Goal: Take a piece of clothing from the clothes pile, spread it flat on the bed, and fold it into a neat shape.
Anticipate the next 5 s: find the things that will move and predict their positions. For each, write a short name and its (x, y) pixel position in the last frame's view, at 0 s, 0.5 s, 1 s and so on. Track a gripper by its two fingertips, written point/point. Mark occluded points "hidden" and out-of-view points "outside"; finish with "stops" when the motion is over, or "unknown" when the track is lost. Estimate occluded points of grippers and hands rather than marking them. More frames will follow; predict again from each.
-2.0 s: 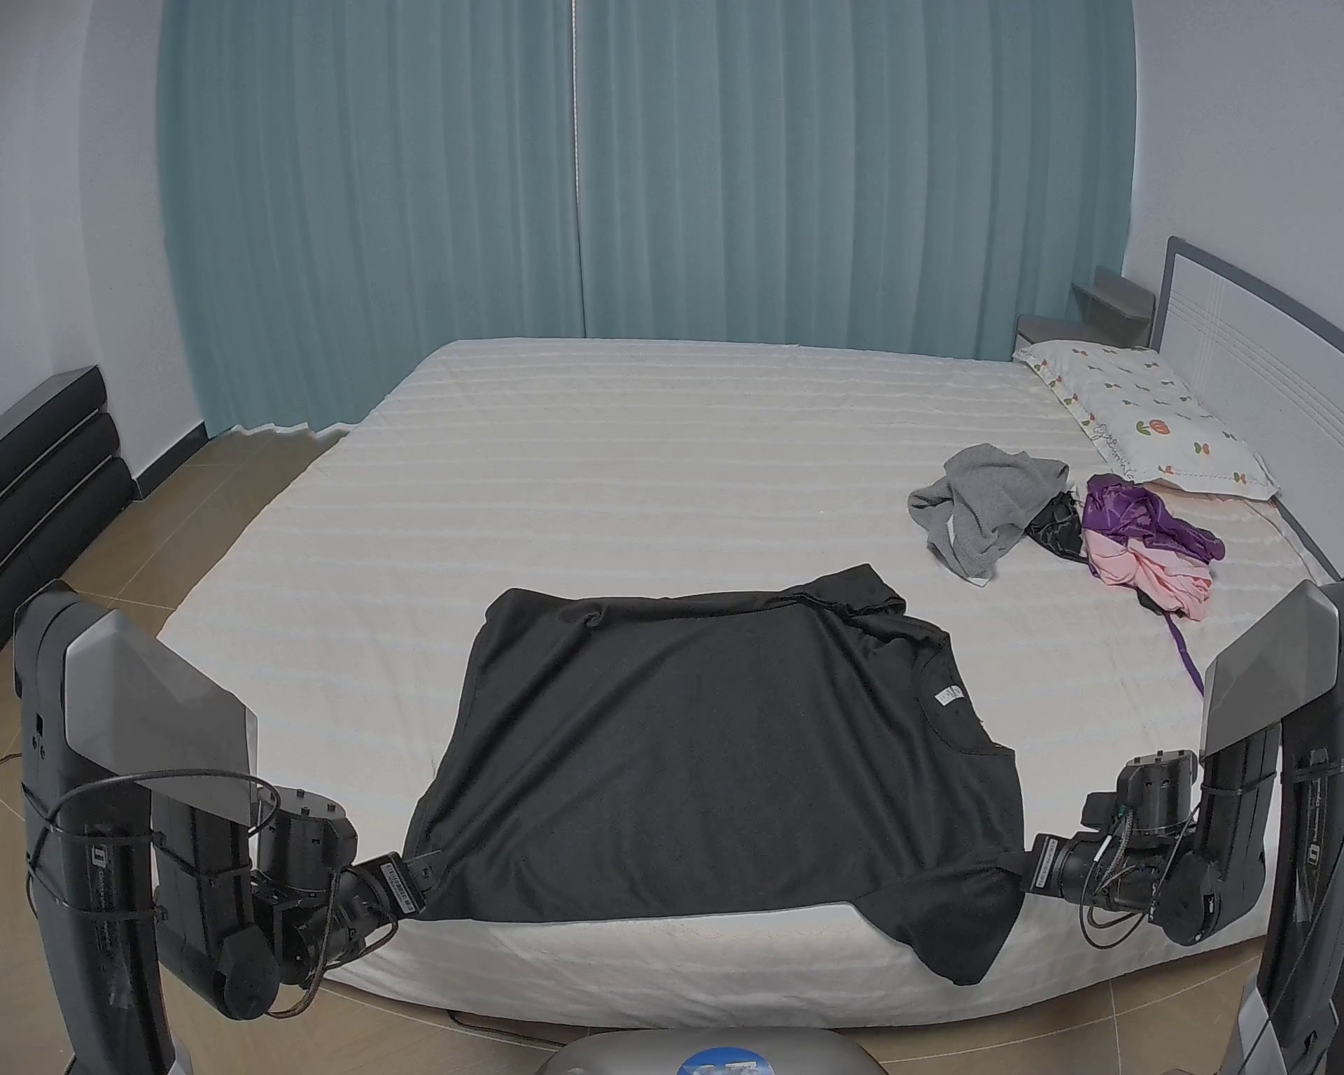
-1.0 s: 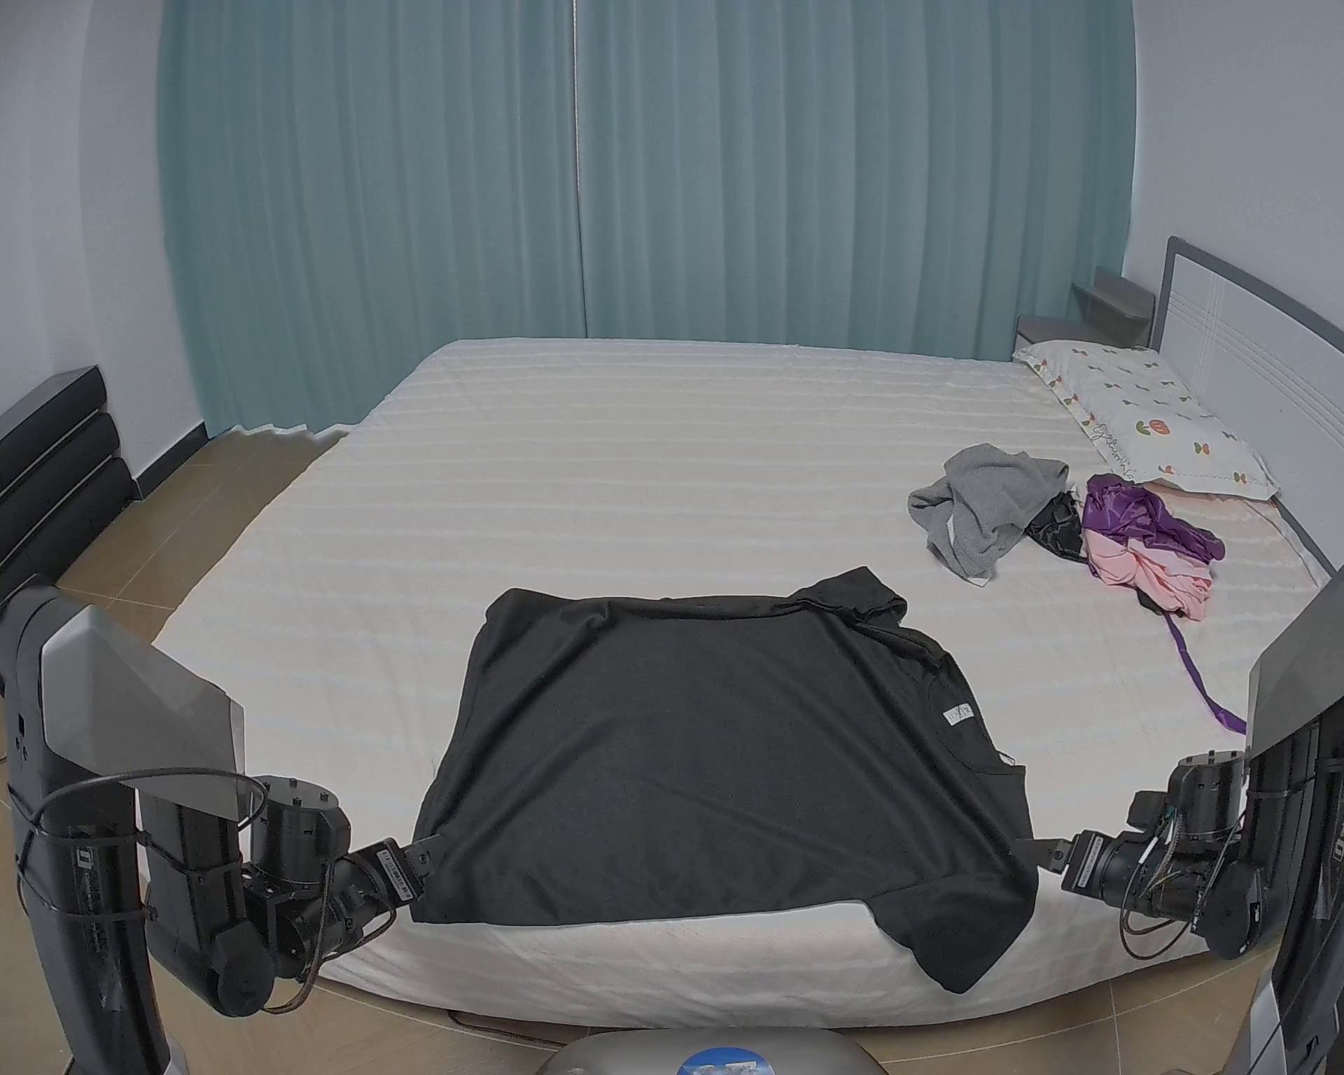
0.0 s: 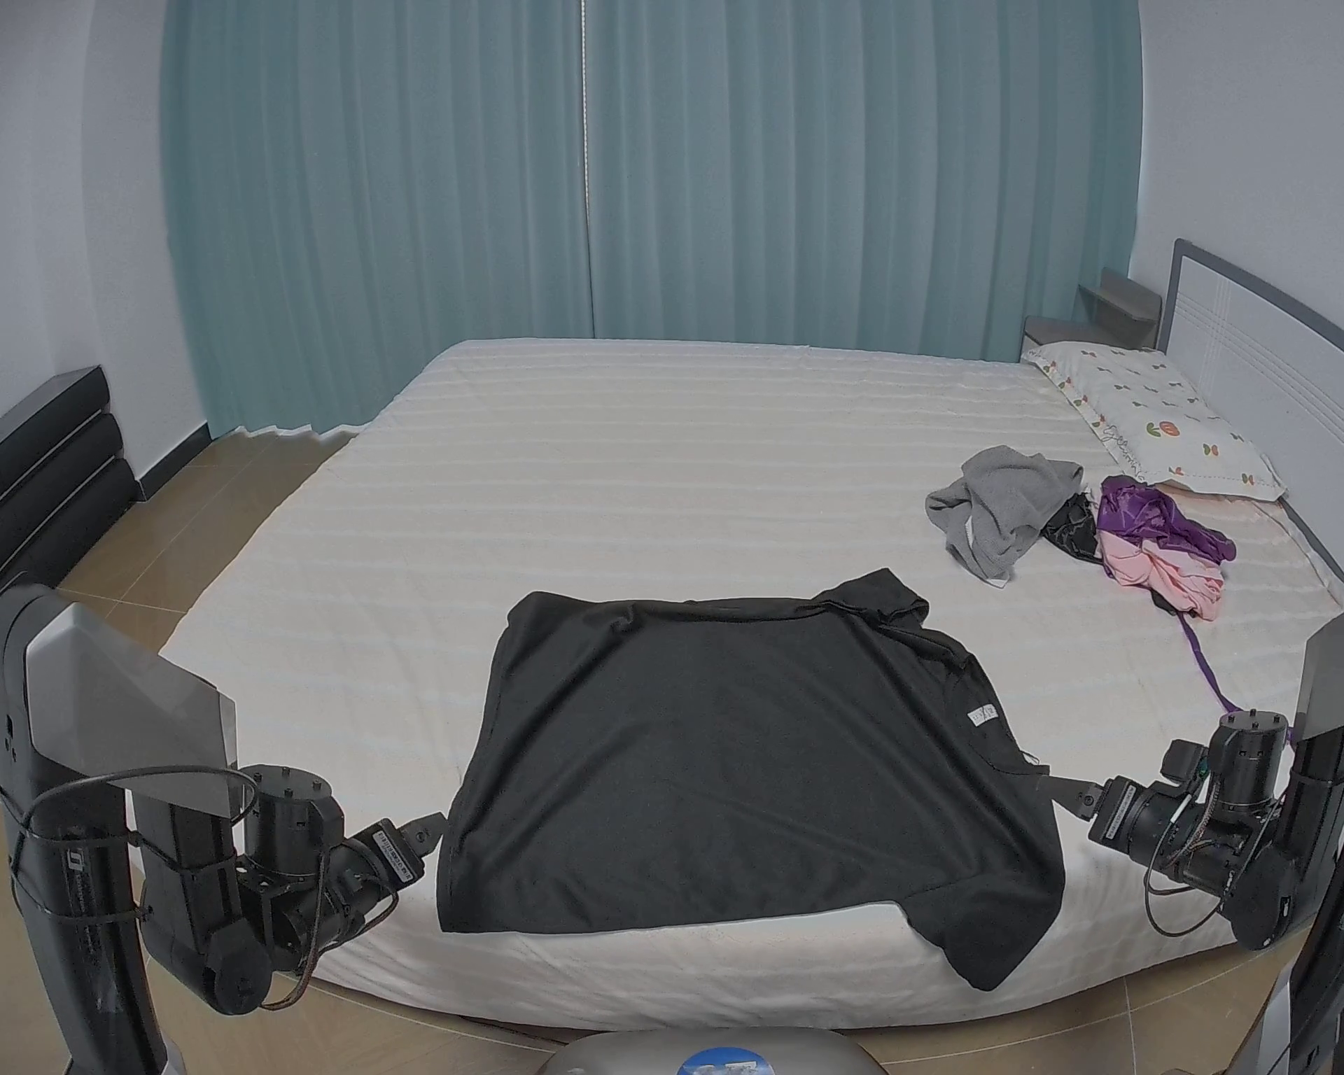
black T-shirt: (756, 771) (758, 796) (758, 803) (757, 791) (756, 779) (723, 784) (714, 817) (712, 831) stops
robot's left gripper: (362, 862)/(437, 821) (371, 874)/(447, 836) (374, 884)/(452, 848) (377, 885)/(456, 850) (380, 883)/(460, 848) (378, 870)/(456, 833) (375, 869)/(452, 831) (375, 861)/(450, 820) (390, 799)/(459, 753) (416, 710)/(481, 659) (427, 674)/(483, 620)
robot's right gripper: (1043, 784)/(1099, 810) (1039, 788)/(1095, 813) (1039, 788)/(1096, 814) (1039, 788)/(1096, 814) (1038, 788)/(1095, 814) (1038, 789)/(1094, 814) (1036, 789)/(1093, 814) (1021, 760)/(1079, 787) (956, 720)/(1021, 746) (919, 686)/(986, 709) (910, 700)/(926, 705)

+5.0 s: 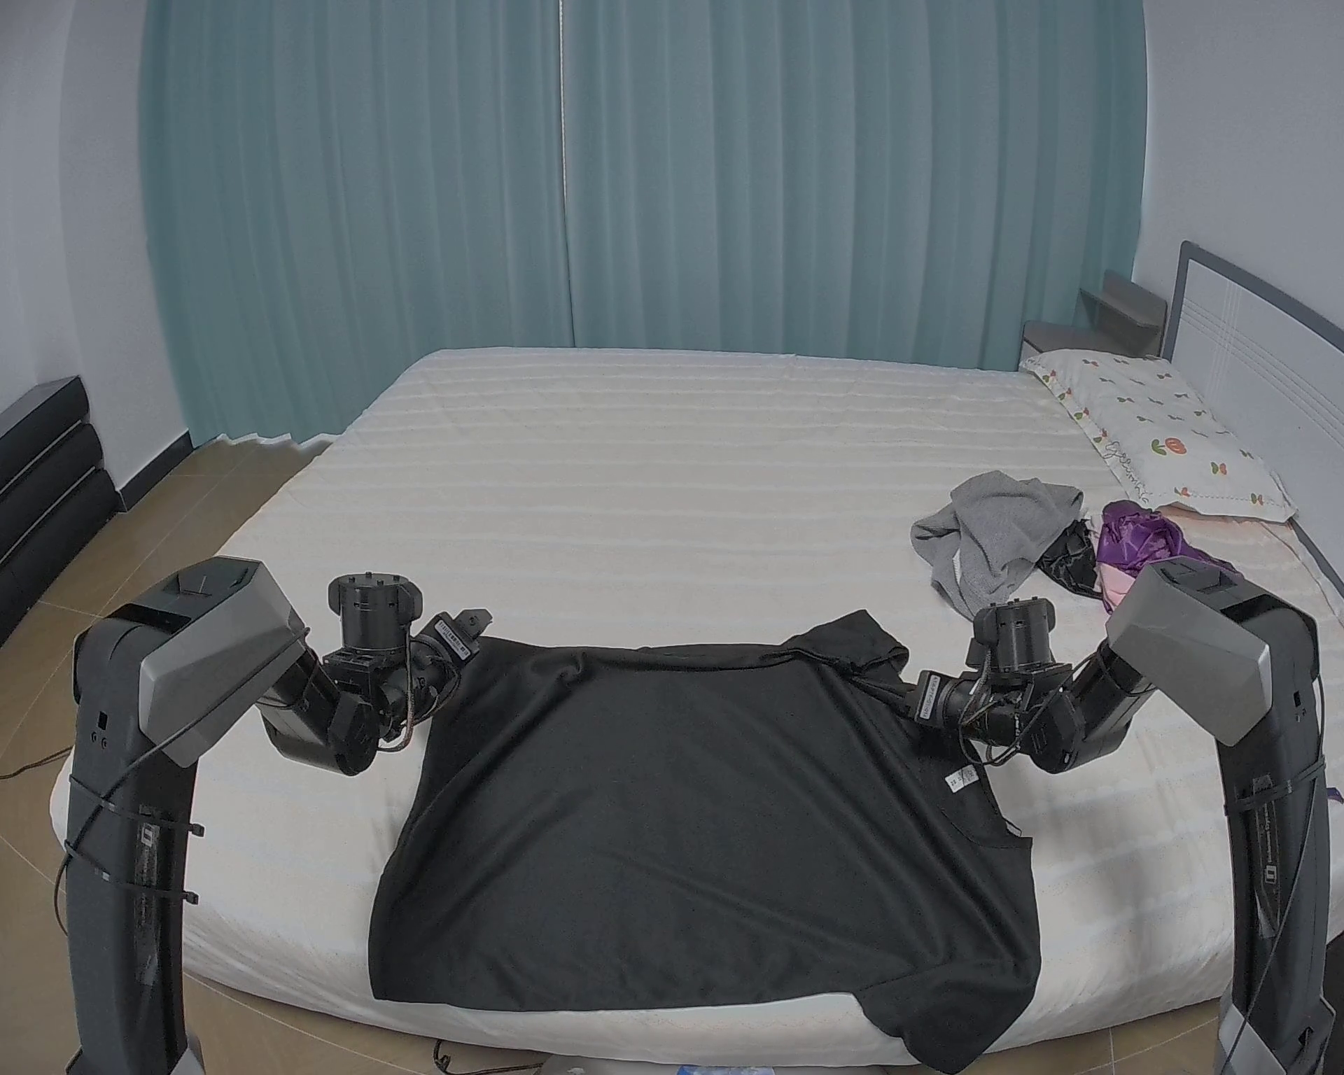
robot's left gripper: (427, 674)/(483, 620) (427, 668)/(481, 614) (441, 653)/(495, 601) (455, 665)/(511, 616) (473, 622)/(477, 619) (466, 612)/(470, 609) (463, 612)/(467, 608) (436, 645)/(486, 591) (411, 665)/(456, 604) stops
robot's right gripper: (910, 700)/(926, 705) (951, 692)/(954, 693) (981, 693)/(985, 695) (963, 670)/(1021, 706) (932, 674)/(992, 709) (973, 680)/(977, 682) (984, 673)/(992, 678) (936, 614)/(993, 656) (866, 604)/(925, 652) (851, 623)/(906, 671) (847, 558)/(893, 610)

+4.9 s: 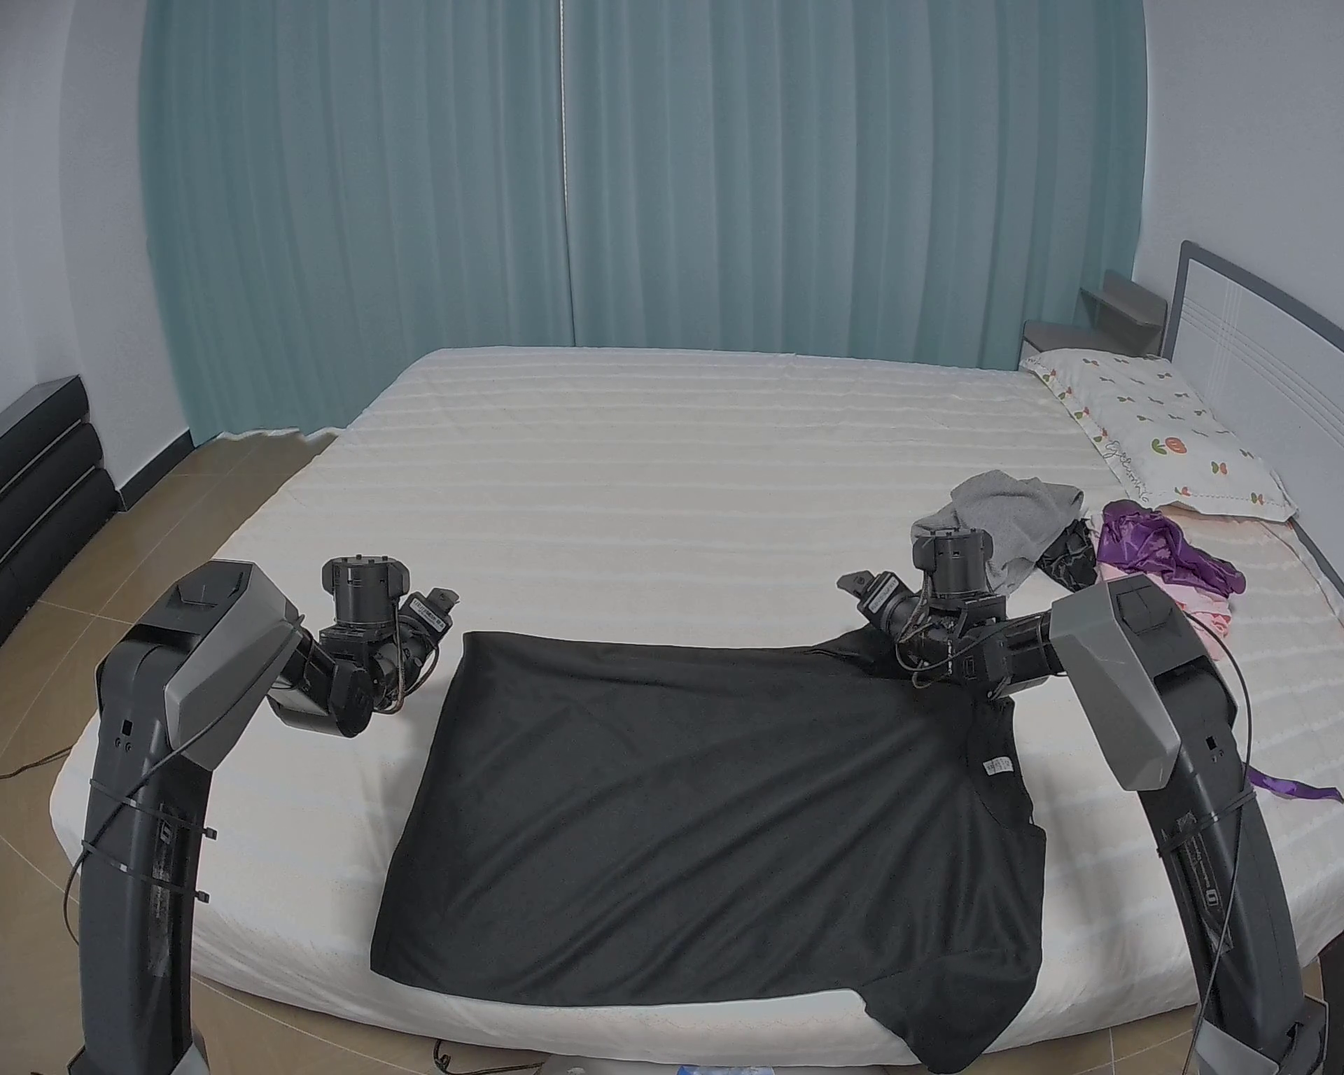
robot's left gripper: (409, 663)/(454, 601) (408, 661)/(453, 600) (408, 659)/(452, 598) (408, 660)/(453, 598) (409, 659)/(454, 598) (409, 659)/(454, 598) (409, 657)/(454, 595) (419, 653)/(465, 593) (433, 652)/(484, 598) (441, 656)/(493, 603) (442, 660)/(493, 607)
robot's right gripper: (846, 586)/(896, 637) (863, 532)/(908, 580) (879, 580)/(930, 625) (864, 616)/(917, 661) (850, 635)/(906, 677) (935, 562)/(982, 608) (949, 596)/(997, 639) (942, 631)/(976, 654) (982, 606)/(985, 608) (958, 610)/(979, 625) (935, 629)/(970, 651)

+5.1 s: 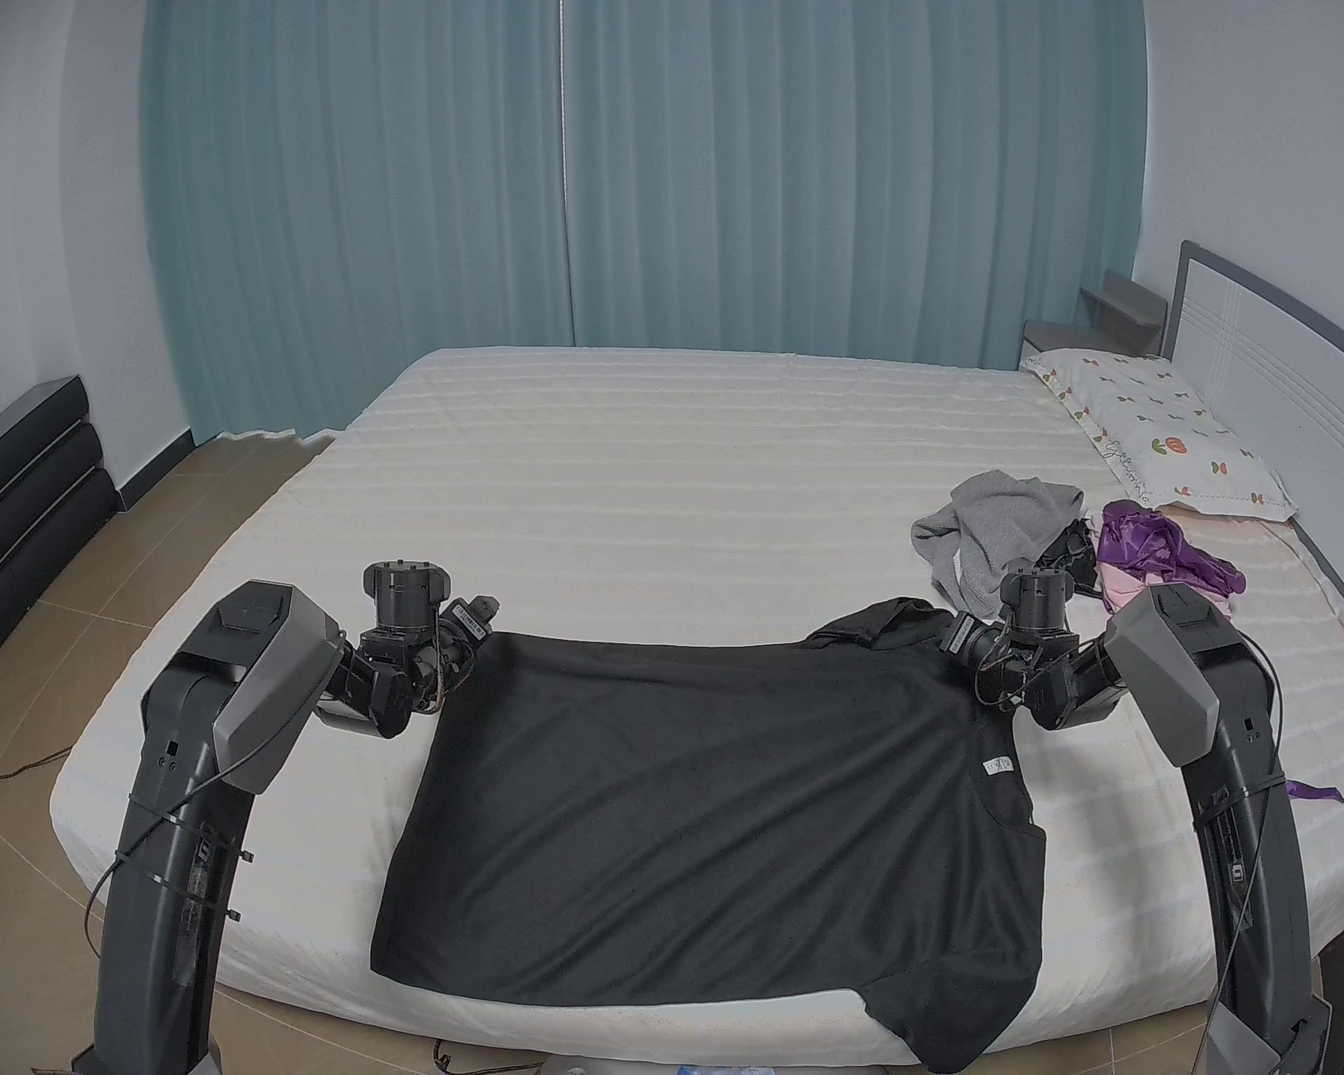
black T-shirt: (722, 819) (725, 813) (725, 813) (725, 811) (726, 792) stops
robot's left gripper: (442, 661)/(493, 608) (451, 664)/(503, 611) (461, 664)/(515, 616) (484, 636)/(488, 633) (448, 611)/(451, 608) (444, 595)/(447, 592) (444, 596)/(447, 592) (429, 628)/(474, 581) (424, 645)/(473, 592) (407, 684)/(461, 629) (381, 808)/(441, 751)
robot's right gripper: (945, 636)/(958, 645) (975, 617)/(978, 618) (969, 622)/(972, 624) (967, 615)/(970, 617) (974, 585)/(977, 587) (966, 564)/(969, 566) (962, 581)/(965, 583) (953, 608)/(959, 612) (942, 606)/(995, 643) (979, 641)/(1037, 683) (1008, 717)/(1072, 760)

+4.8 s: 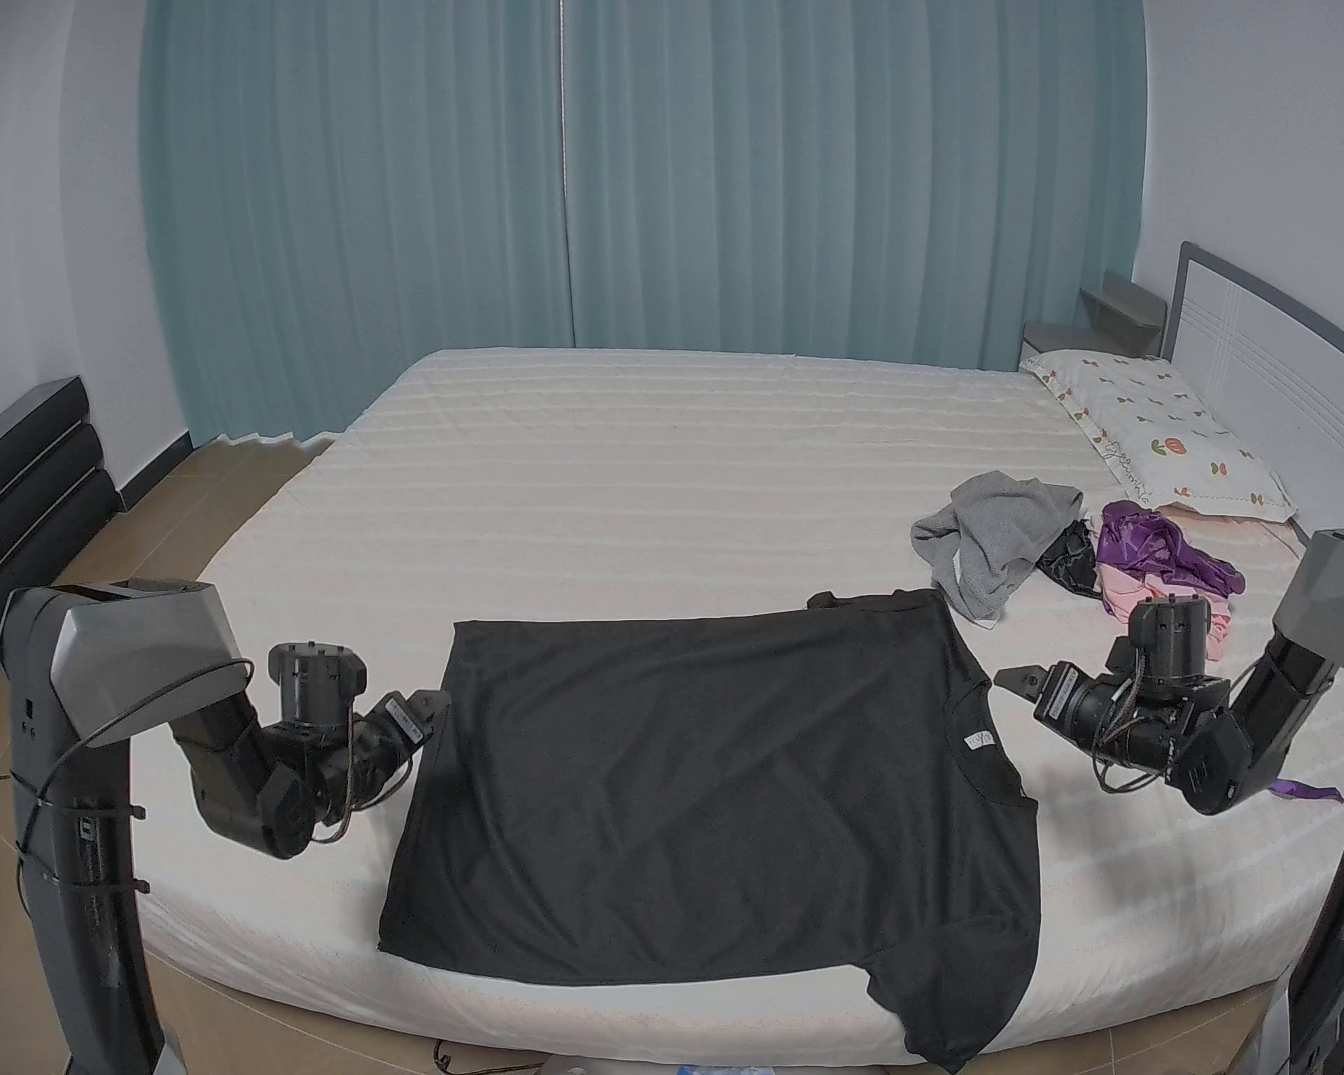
black T-shirt: (722, 798) (725, 773) (722, 754) (711, 746) (700, 737) stops
robot's left gripper: (388, 756)/(446, 700) (383, 840)/(444, 782) (384, 855)/(447, 799) (400, 855)/(463, 797) (373, 851)/(434, 793) (351, 879)/(419, 833) (373, 858)/(403, 838) (366, 852)/(370, 849) (363, 873)/(367, 871) (365, 865)/(369, 863) (367, 863)/(371, 861)
robot's right gripper: (999, 680)/(1060, 722) (1000, 753)/(1062, 797) (990, 772)/(1053, 813) (990, 780)/(1052, 820) (984, 784)/(1047, 824) (981, 782)/(1043, 821) (978, 787)/(1041, 826) (980, 788)/(1043, 827) (976, 804)/(1038, 842) (962, 818)/(1022, 853) (947, 801)/(1006, 837)

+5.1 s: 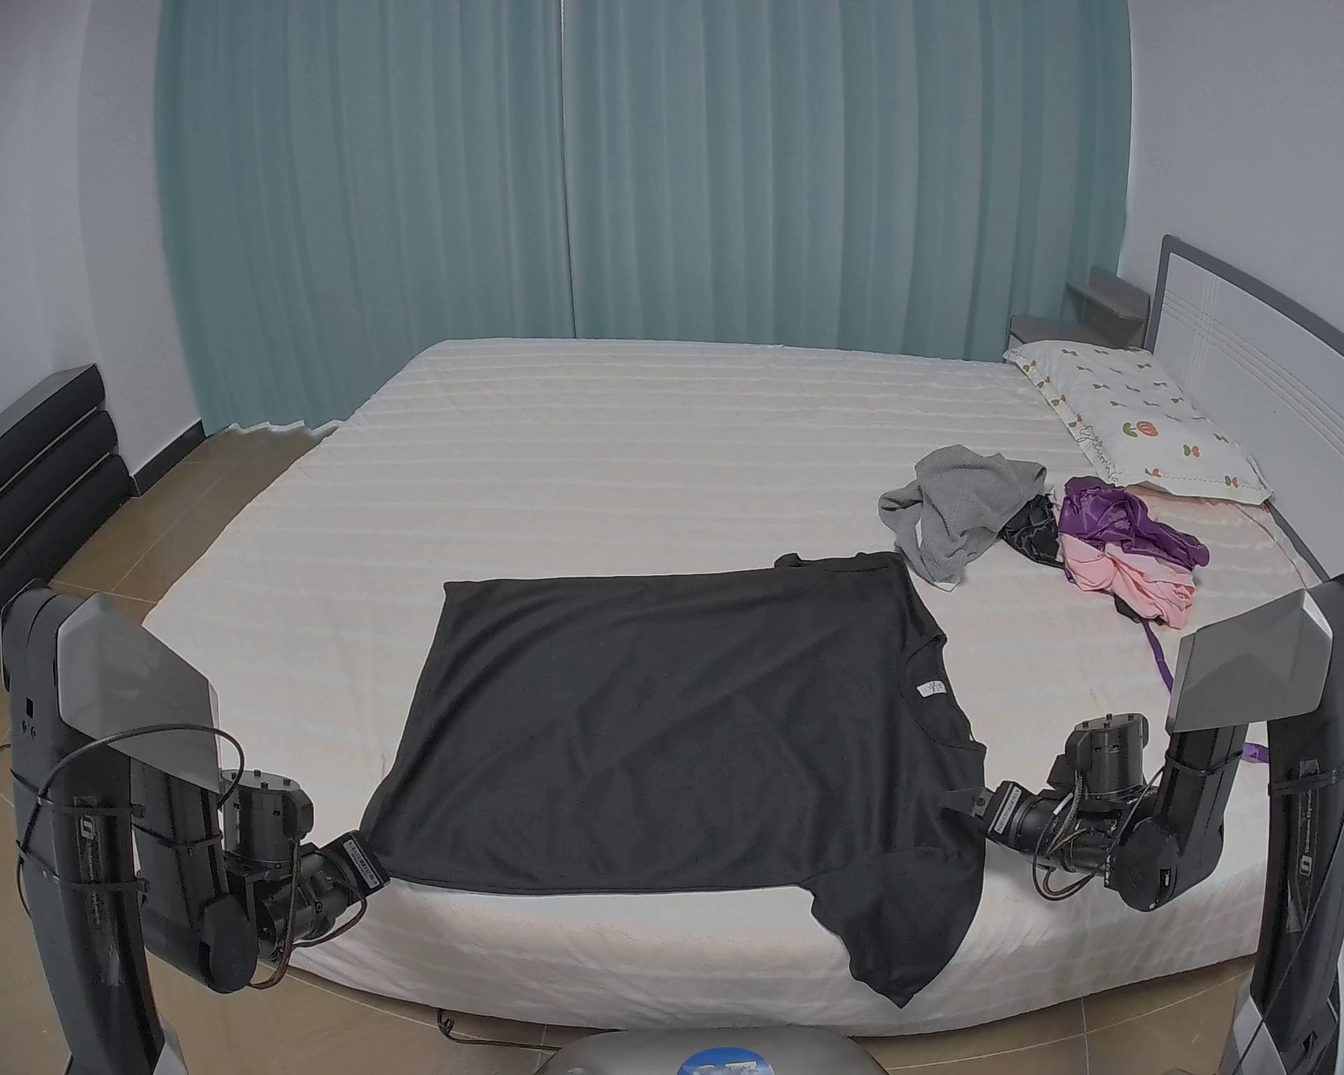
robot's right gripper: (946, 800)/(1001, 833) (976, 786)/(980, 788) (975, 745)/(978, 748) (959, 733)/(981, 746) (958, 766)/(1015, 794) (936, 854)/(996, 861) (912, 858)/(973, 862) (904, 856)/(966, 861) (939, 847)/(942, 848) (980, 859)/(983, 859) (1000, 861)/(1003, 862)

